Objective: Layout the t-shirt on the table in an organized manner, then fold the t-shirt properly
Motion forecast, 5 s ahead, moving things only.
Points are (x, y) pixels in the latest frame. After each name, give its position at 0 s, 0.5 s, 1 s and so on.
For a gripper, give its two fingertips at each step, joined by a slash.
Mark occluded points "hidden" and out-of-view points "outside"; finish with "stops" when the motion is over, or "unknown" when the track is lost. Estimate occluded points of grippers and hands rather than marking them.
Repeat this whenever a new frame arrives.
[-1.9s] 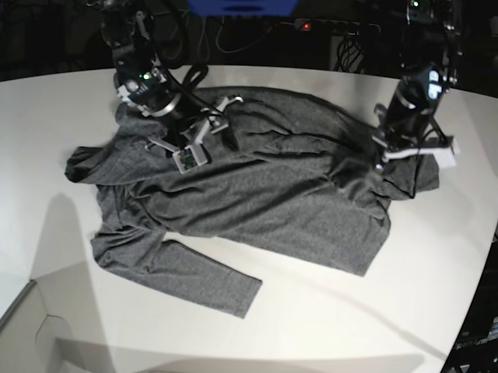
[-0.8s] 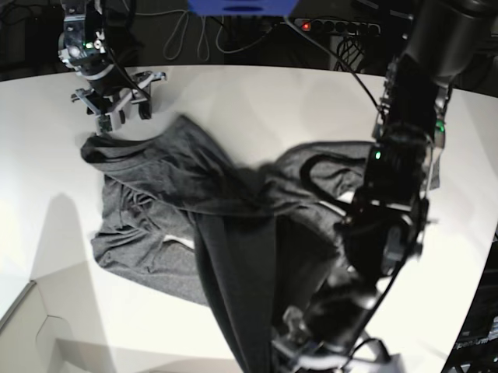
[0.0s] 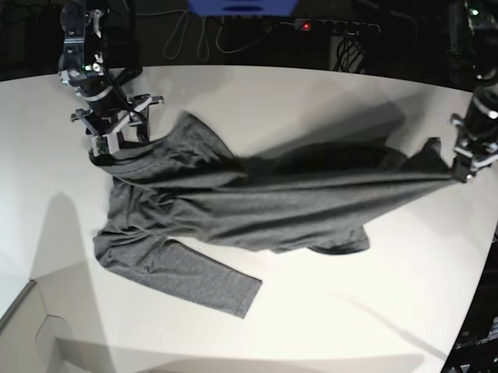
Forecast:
gray long-sleeve t-shirt: (238, 204) (248, 197) stops
robot's left gripper: (455, 185)/(455, 186) (440, 158)/(440, 158) (430, 148)/(426, 164) (435, 145)/(431, 161) (414, 156)/(408, 173) (424, 133)/(419, 151) (422, 140)/(419, 158) (405, 150)/(403, 169) (401, 178)/(402, 198) (388, 190)/(388, 192) (398, 219)/(398, 221)
robot's right gripper: (148, 134)/(126, 137) (150, 136)/(128, 140) (149, 135)/(127, 138) (182, 118)/(157, 127) (164, 120)/(141, 130) (166, 117)/(142, 129) (197, 112)/(164, 132) (211, 102)/(180, 126) (209, 103)/(178, 127) (208, 103)/(178, 127) (215, 105)/(183, 129)

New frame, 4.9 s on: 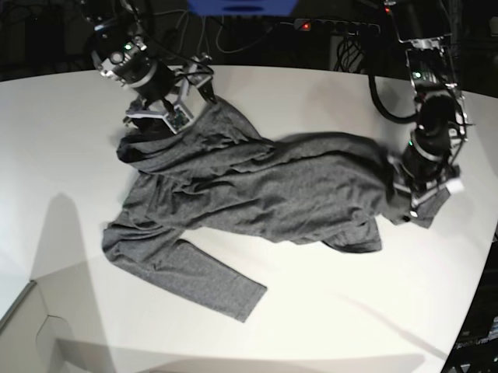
gray long-sleeve t-shirt: (251, 197) (251, 198) (250, 202) (250, 209) (254, 239) (242, 284) (206, 327) (207, 306) (253, 237) (248, 218) (258, 205)
robot's left gripper: (394, 199)/(394, 200) (400, 207)/(400, 209) (410, 207)/(410, 208) (422, 234)/(422, 236) (419, 299)/(418, 301) (401, 357)/(400, 359) outside (400, 345)/(400, 347) (392, 202)/(392, 203) (387, 185)/(387, 187) (410, 171)/(410, 172)
robot's right gripper: (212, 102)/(181, 126) (232, 95)/(202, 121) (245, 108)/(216, 133) (187, 134)/(185, 136) (130, 238)/(127, 239) (98, 331)/(94, 333) outside (101, 299)/(98, 301) (124, 177)/(121, 178) (120, 141)/(117, 142) (123, 137)/(118, 139)

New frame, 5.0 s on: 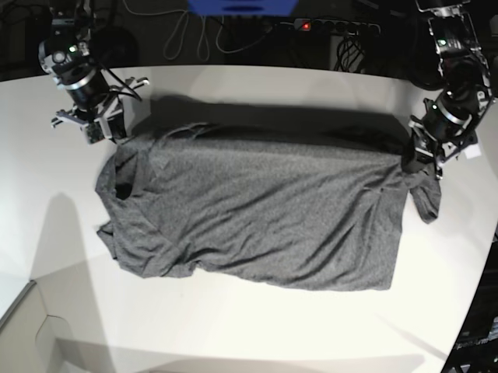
gray long-sleeve t-shirt: (258, 205) (265, 211) (253, 266) (223, 305) (234, 288) (244, 272) (252, 247) (257, 222) (261, 206) (263, 200) (264, 199)
robot's left gripper: (410, 171)/(410, 172) (436, 209)/(436, 210) (415, 317)/(415, 319) outside outside (431, 338)/(431, 340) (421, 251)/(422, 253) (436, 184)/(436, 186) (418, 175)/(418, 177) (412, 157)/(414, 177) (454, 183)/(460, 203)
robot's right gripper: (123, 137)/(118, 139) (120, 170)/(117, 171) (102, 299)/(99, 300) outside outside (115, 356)/(112, 357) (126, 219)/(123, 220) (144, 143)/(142, 144) (152, 112)/(138, 118) (138, 115)/(124, 121) (128, 143)/(113, 149)

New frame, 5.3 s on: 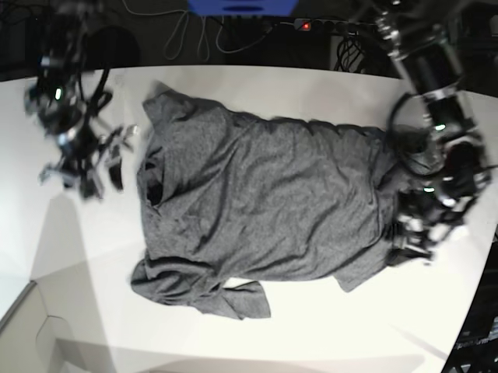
gray long-sleeve t-shirt: (264, 199) (264, 199) (270, 194) (268, 179) (266, 171) (266, 171) (268, 170) (272, 169) (276, 168) stops
robot's left gripper: (398, 244)/(400, 265) (388, 208)/(382, 228) (421, 183)/(414, 202) (422, 219)/(417, 239) (374, 262)/(359, 278) (348, 260)/(328, 269) (371, 252)/(370, 252) (425, 235)/(424, 236) (436, 245)/(435, 246) (445, 228)/(442, 232) (415, 202)/(412, 205)
robot's right gripper: (122, 182)/(105, 189) (134, 250)/(117, 258) (188, 186)/(172, 193) (155, 127)/(139, 136) (144, 136)/(126, 145) (144, 137)/(127, 146) (145, 138)/(127, 147) (145, 136)/(127, 145) (131, 159)/(113, 168) (148, 221)/(128, 231) (168, 242)/(149, 251)

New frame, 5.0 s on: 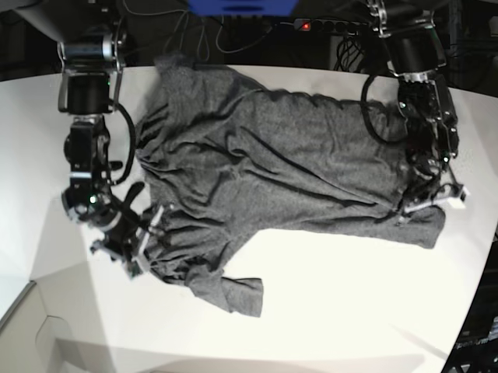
robot's left gripper: (415, 202)/(412, 205) (435, 184)/(433, 188) (439, 185)/(437, 189) stops
robot's right gripper: (168, 242)/(149, 251) (175, 216)/(158, 223) (150, 187)/(131, 197) (175, 251)/(155, 260) (216, 246)/(197, 254) (227, 255)/(226, 255) (306, 186)/(305, 187) (292, 190)/(285, 201) (208, 168)/(190, 182) (212, 93)/(192, 112) (191, 74)/(168, 95)

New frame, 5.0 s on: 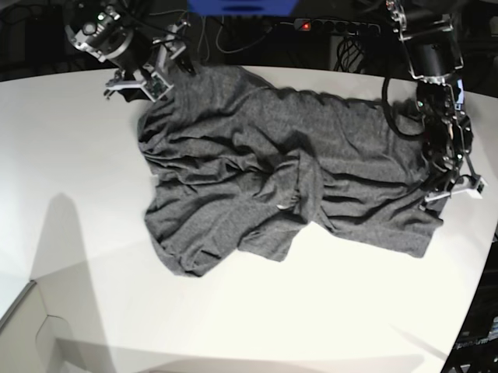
gray long-sleeve t-shirt: (283, 166) (283, 166) (290, 172) (317, 194) (317, 200) (317, 199) (317, 199) (321, 196) (326, 186) (320, 177) (313, 179)
robot's right gripper: (191, 74)/(168, 95) (196, 65)/(173, 84) (185, 131)/(183, 133) (251, 271)/(249, 273) (261, 281)/(248, 293) (255, 203)/(230, 226) (256, 188)/(231, 208) (249, 210)/(247, 212) (226, 252)/(223, 255) (182, 258)/(181, 260) (153, 204)/(151, 205)

